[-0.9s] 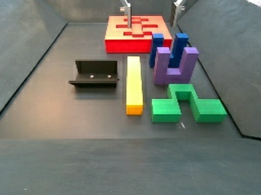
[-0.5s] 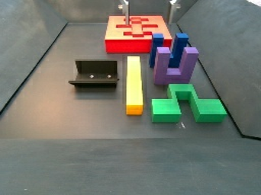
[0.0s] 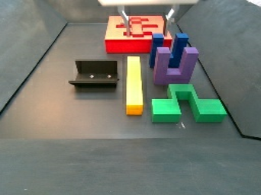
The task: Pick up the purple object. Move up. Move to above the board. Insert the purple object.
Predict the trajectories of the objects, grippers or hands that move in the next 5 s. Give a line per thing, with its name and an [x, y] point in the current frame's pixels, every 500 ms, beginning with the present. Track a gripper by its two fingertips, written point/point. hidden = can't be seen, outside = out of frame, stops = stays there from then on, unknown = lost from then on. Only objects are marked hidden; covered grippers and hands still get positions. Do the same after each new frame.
purple U-shaped block: [175, 67] [175, 67] [175, 67] [175, 67] [173, 65] [174, 66] [176, 66] [182, 47] [187, 22] [192, 2] hidden
gripper: [129, 36]/[163, 35] [140, 47]/[174, 45] [143, 54]/[174, 52] [144, 62]/[175, 61] [151, 62]/[165, 61] [152, 63]/[165, 62] [155, 63]/[168, 62] [152, 59]/[166, 59] [156, 28]/[172, 28] outside outside

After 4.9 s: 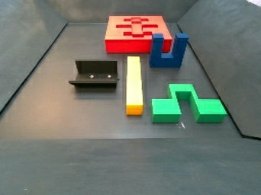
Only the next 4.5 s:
purple U-shaped block: hidden hidden hidden hidden hidden [137, 4] [137, 6] [135, 9] [139, 11] [139, 12]
gripper: outside outside outside outside outside outside outside outside/[130, 1] [124, 5]/[134, 6] [125, 5]/[134, 7]

